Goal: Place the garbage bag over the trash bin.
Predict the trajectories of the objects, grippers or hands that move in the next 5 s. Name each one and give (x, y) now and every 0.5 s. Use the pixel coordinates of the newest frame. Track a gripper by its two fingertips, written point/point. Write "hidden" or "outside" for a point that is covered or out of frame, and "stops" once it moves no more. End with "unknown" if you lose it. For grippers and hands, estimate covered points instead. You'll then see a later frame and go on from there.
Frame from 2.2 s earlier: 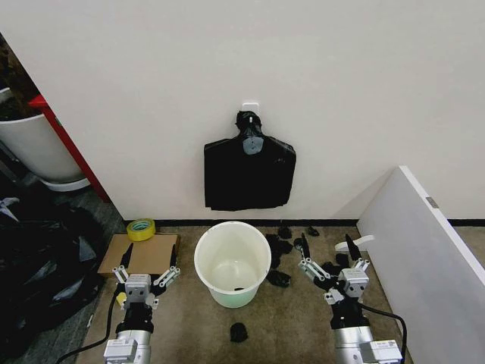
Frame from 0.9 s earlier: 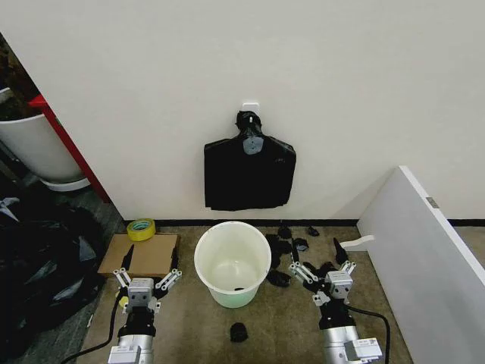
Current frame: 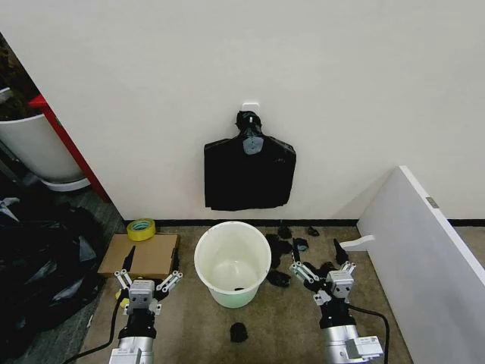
round gray bag pull tab: (253, 145) (253, 145) (253, 145) (253, 145) (253, 145) (253, 145) (252, 143) (252, 141) (252, 150) (253, 176) (253, 204)
robot's left gripper: (135, 249)/(175, 250) (135, 248)/(174, 250) (134, 248)/(173, 250) (136, 248)/(175, 251) (131, 250)/(170, 251) (127, 249)/(168, 251) (125, 247)/(166, 248) (124, 246)/(166, 247) (124, 245)/(166, 246) (128, 244)/(169, 245) (131, 243)/(172, 244)
robot's right gripper: (332, 239)/(296, 241) (332, 239)/(296, 241) (328, 235)/(294, 236) (311, 204)/(282, 205) (286, 173)/(260, 174) (275, 154)/(250, 154) (263, 145)/(247, 144) (254, 144)/(252, 144) (257, 151)/(257, 151) (256, 180)/(256, 180) (257, 211)/(257, 211)

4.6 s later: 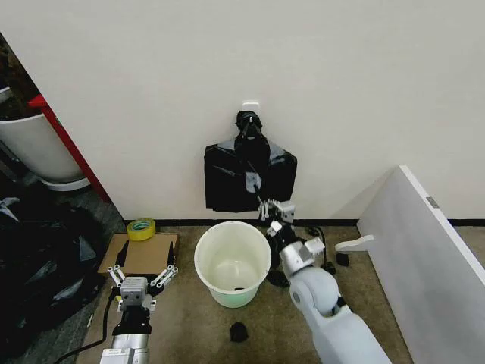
black garbage bag: (251, 173) (252, 174) (254, 181) (256, 188) (256, 196) (254, 198) (252, 193) (253, 193) stops
round gray bag pull tab: (253, 182) (253, 209) (251, 232) (248, 254) (247, 279) (246, 291) (246, 288) (252, 296) (259, 304) (263, 309) (263, 309)
robot's left gripper: (129, 244)/(170, 244) (132, 243)/(173, 244) (133, 242)/(174, 243) stops
robot's right gripper: (257, 187)/(257, 187) (256, 217)/(256, 217) (256, 241)/(255, 241) (251, 267)/(251, 267) (248, 290)/(248, 291) (248, 310)/(248, 310) (257, 285)/(256, 287) (281, 267)/(267, 282) (312, 205)/(284, 221) (293, 189)/(273, 204) (285, 198)/(280, 202)

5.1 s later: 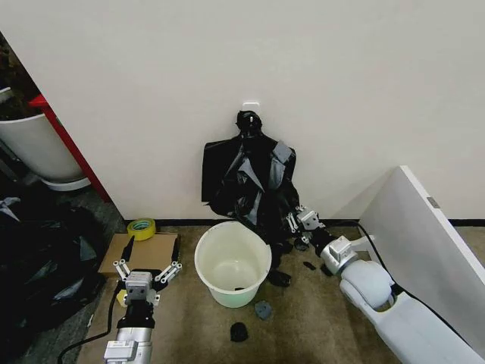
black garbage bag: (256, 193) (254, 196) (247, 190) (247, 189) (248, 189) (247, 188) (245, 195) (243, 206) (240, 218) (239, 226) (236, 226)
robot's left gripper: (135, 239)/(175, 241) (142, 222)/(182, 227) (167, 189)/(202, 202) (189, 188)/(219, 201) (208, 188)/(225, 195) (211, 191)/(212, 191) (204, 187)/(204, 187) (204, 190)/(204, 190) (208, 201)/(209, 201) (209, 185)/(209, 185) (200, 178)/(200, 178)
robot's right gripper: (284, 200)/(280, 202) (278, 210)/(278, 210) (270, 203)/(270, 203) (272, 202)/(272, 202) (274, 201)/(274, 201) (275, 198)/(275, 199) (279, 197)/(279, 197) (276, 206)/(276, 206) (270, 219)/(270, 219) (267, 200)/(267, 200) (258, 187)/(258, 187)

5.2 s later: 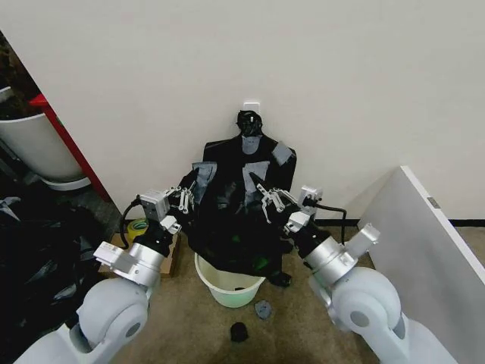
black garbage bag: (233, 221) (231, 230) (230, 238) (236, 249) (232, 259) (230, 264) (229, 268) stops
robot's left gripper: (195, 171)/(195, 171) (194, 197)/(194, 197) (190, 221)/(190, 221) (205, 241)/(205, 241) (187, 262)/(188, 262) (179, 268)/(179, 268) (181, 274)/(181, 274) (177, 275)/(177, 275) (174, 267)/(174, 267) (169, 270)/(180, 271) (149, 273)/(176, 274)
robot's right gripper: (254, 175)/(254, 175) (257, 213)/(257, 213) (264, 247)/(264, 247) (270, 263)/(269, 263) (273, 276)/(273, 276) (270, 286)/(270, 286) (269, 296)/(269, 296) (271, 298)/(271, 298) (272, 290)/(272, 290) (275, 293)/(266, 295) (293, 299)/(268, 306)

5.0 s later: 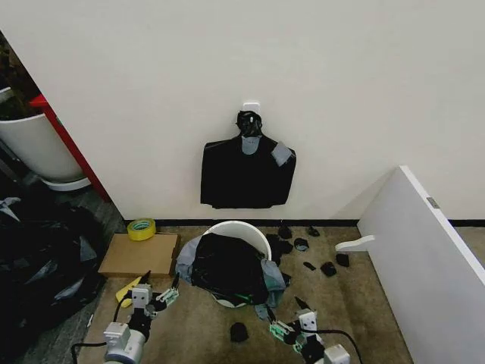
black garbage bag: (230, 271) (230, 271) (230, 271) (230, 271) (230, 271) (230, 271) (228, 266) (239, 268) (244, 271) (238, 270) (233, 270)
pale green trash bin: (233, 264) (233, 264) (233, 264) (233, 264) (233, 264) (233, 264) (233, 258) (246, 260) (253, 263) (249, 264) (245, 266)
robot's left gripper: (149, 273)/(176, 274) (138, 261)/(171, 260) (131, 274)/(167, 272) (129, 280)/(166, 278) (131, 284)/(166, 279) (130, 285)/(165, 280) (129, 284)/(165, 279) (138, 275)/(172, 271) (147, 264)/(182, 262) (142, 264)/(177, 261) (143, 264)/(178, 261)
robot's right gripper: (293, 299)/(268, 306) (306, 247)/(279, 259) (282, 210)/(265, 221) (256, 219)/(243, 234) (247, 224)/(239, 233) (244, 229)/(243, 229) (242, 225)/(242, 225) (264, 226)/(263, 226) (286, 234)/(285, 234) (281, 241)/(281, 241) (275, 253)/(274, 253)

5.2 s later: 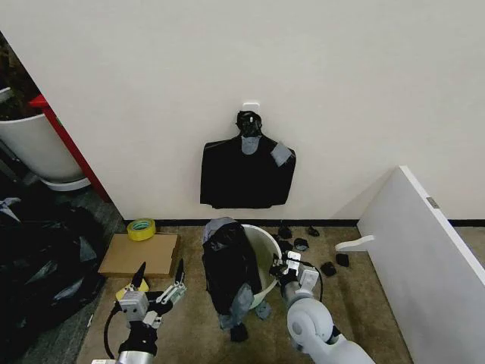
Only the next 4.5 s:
robot's left gripper: (145, 265)/(180, 262) (150, 266)/(184, 263) (151, 269)/(186, 268) (158, 272)/(193, 271) (169, 267)/(202, 268) (173, 266)/(204, 266) (192, 254)/(220, 254) (199, 257)/(225, 257) (210, 263)/(228, 261) (213, 266)/(218, 266)
robot's right gripper: (274, 255)/(273, 255) (287, 255)/(273, 252) (289, 234)/(260, 240) (258, 240)/(234, 248) (251, 244)/(240, 248) (252, 245)/(251, 246) (255, 246)/(255, 246) stops

